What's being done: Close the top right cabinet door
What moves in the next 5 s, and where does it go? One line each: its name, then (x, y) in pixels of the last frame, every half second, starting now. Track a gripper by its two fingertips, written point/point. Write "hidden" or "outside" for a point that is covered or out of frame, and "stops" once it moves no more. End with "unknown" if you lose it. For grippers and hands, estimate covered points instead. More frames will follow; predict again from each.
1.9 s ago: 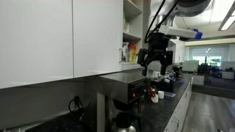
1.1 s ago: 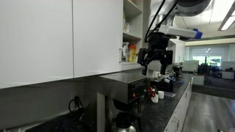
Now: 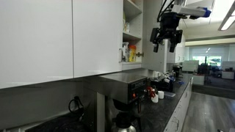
gripper: (170, 52)/(156, 52) (174, 44)/(161, 43) (179, 39)/(166, 37) (181, 37)/(168, 35) (181, 36)/(168, 34) (186, 29)/(174, 25) (194, 24)/(181, 20) (197, 32)/(184, 28) (194, 36)/(181, 32) (186, 38)/(176, 32) (182, 40)/(174, 32)

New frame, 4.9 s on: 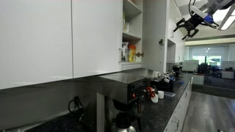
white cabinet door: (155, 35) (155, 35) (155, 35) (155, 35) (155, 35) (155, 35) (155, 35) (155, 35) (154, 35) (152, 35) (149, 35)
gripper: (182, 40)/(174, 32) (181, 40)/(173, 32) (181, 40)/(173, 32) (180, 39)/(173, 30) (176, 39)/(172, 30) (172, 43)/(170, 34) (170, 42)/(167, 33) (168, 43)/(164, 34) (166, 43)/(163, 34) (162, 42)/(159, 32) (158, 41)/(154, 31)

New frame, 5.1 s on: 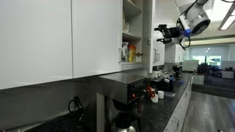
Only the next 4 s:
white cabinet door: (148, 35) (145, 35) (139, 35) (136, 35) (134, 34) stops
gripper: (157, 41)/(154, 31) (152, 44)/(148, 34) (143, 48)/(140, 39) (138, 50)/(135, 40) (148, 47)/(143, 38) (165, 42)/(158, 32) (192, 31)/(182, 20) (208, 38)/(196, 30) (191, 50)/(180, 45)

